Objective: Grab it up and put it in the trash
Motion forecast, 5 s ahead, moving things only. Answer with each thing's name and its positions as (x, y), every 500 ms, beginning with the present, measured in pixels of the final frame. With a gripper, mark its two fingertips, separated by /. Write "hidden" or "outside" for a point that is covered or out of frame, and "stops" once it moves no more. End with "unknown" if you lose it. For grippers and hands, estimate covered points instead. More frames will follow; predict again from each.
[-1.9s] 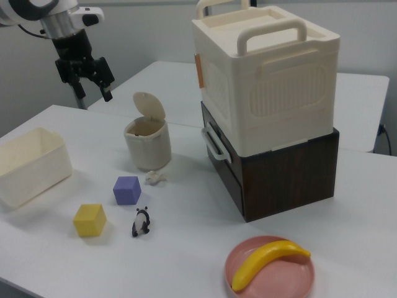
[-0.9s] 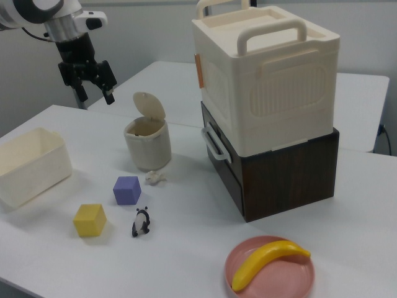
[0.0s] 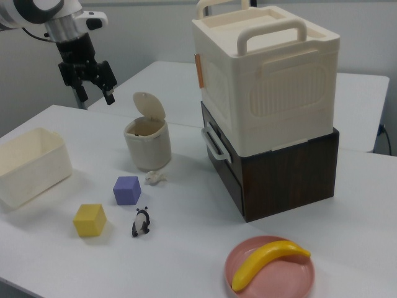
gripper: (111, 103)/(87, 101) (113, 101)/(88, 99) (113, 101)/(88, 99) (113, 101)/(88, 100) (115, 101)/(87, 103) (119, 101)/(87, 106) (121, 104)/(90, 109) (125, 105)/(93, 111) (157, 118)/(128, 127) (162, 136)/(135, 146) (162, 152)/(135, 162)

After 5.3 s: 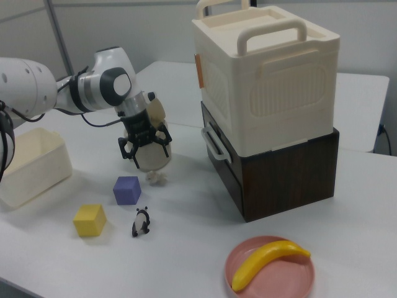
crumpled white paper: (156, 178) (156, 178) (156, 178) (156, 178) (156, 178) (156, 178) (156, 177) (156, 176) (156, 175) (156, 171) (157, 164)
gripper: (167, 157)/(140, 167) (169, 162)/(143, 173) (173, 162)/(148, 174) (175, 165)/(150, 177) (174, 166)/(149, 178) (162, 164)/(138, 176) (165, 170)/(140, 182) (164, 174)/(145, 184) (159, 180)/(153, 182) (156, 180)/(154, 181) (157, 174)/(155, 175)

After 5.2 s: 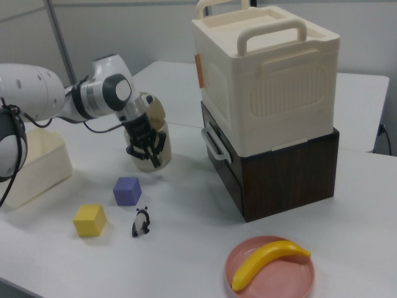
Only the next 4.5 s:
crumpled white paper: (158, 160) (155, 140) (153, 126) (154, 124) (153, 122) (148, 122) (144, 122) hidden hidden hidden
gripper: (159, 165)/(157, 166) (157, 141)/(155, 142) (147, 128)/(145, 129) (144, 120)/(142, 121) (155, 128)/(153, 129) (145, 127)/(144, 128) (147, 125)/(137, 130) (153, 116)/(128, 127) (138, 100)/(111, 109) (116, 105)/(90, 109)

